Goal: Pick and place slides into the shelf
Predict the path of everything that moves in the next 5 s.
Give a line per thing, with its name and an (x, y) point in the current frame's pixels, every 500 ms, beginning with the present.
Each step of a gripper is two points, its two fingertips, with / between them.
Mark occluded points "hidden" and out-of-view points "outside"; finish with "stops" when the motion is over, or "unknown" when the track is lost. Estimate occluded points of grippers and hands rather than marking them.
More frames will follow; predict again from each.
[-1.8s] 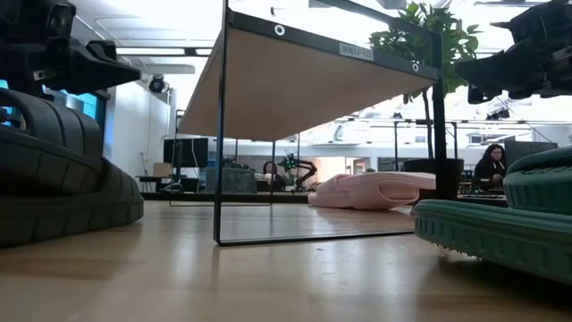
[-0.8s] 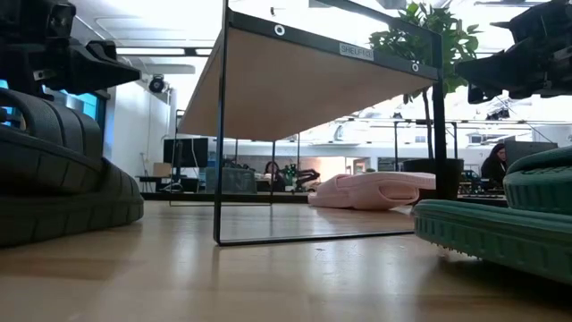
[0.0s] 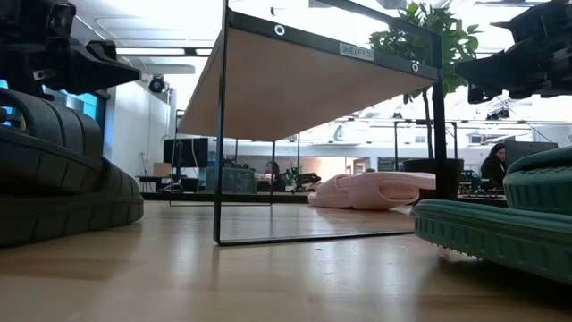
robot's left gripper: (147, 43)/(147, 43) (147, 43)/(147, 43) (146, 41)/(146, 41) (148, 26)/(148, 26) (149, 28)/(149, 28) outside outside outside outside outside outside
robot's right gripper: (455, 69)/(455, 69) (455, 70)/(455, 70) (456, 69)/(456, 69) (458, 33)/(458, 33) (443, 48)/(443, 48) outside outside outside outside outside outside

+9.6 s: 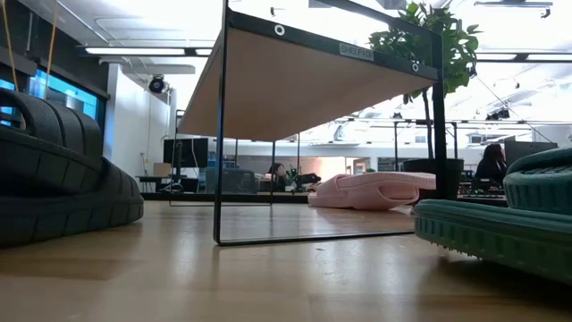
green slide sandal: (531, 219) (524, 220) (517, 220) (511, 221) (511, 222) (510, 222) (501, 157) (487, 63) (521, 15) hidden hidden

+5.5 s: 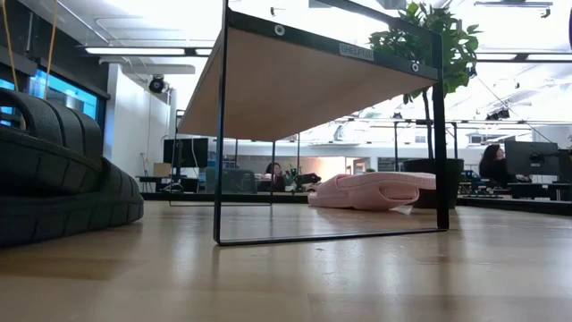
green slide sandal: hidden hidden hidden hidden hidden (511, 4) (451, 11) (407, 18) (396, 10) (393, 6) (388, 4)

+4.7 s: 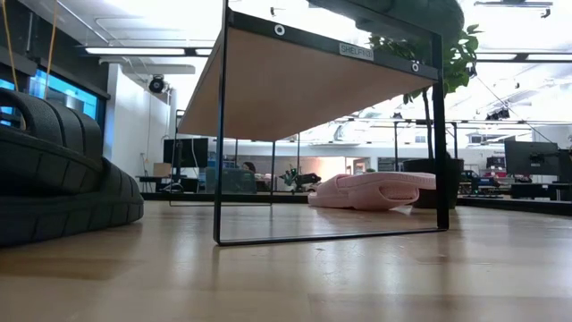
green slide sandal: (393, 4) (385, 4) (369, 7) (353, 11) (338, 13) (339, 16) (332, 17) (317, 15) (313, 15) (307, 17) (301, 18)

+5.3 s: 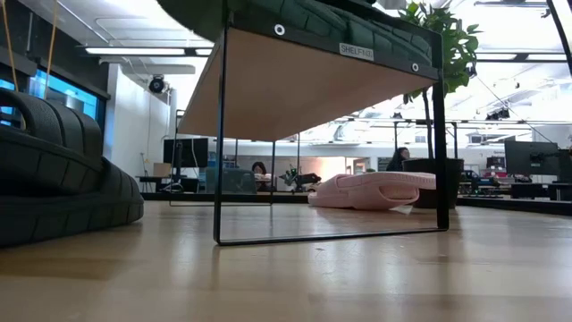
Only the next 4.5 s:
green slide sandal: (297, 19) (295, 20) (293, 21) (282, 30) stops

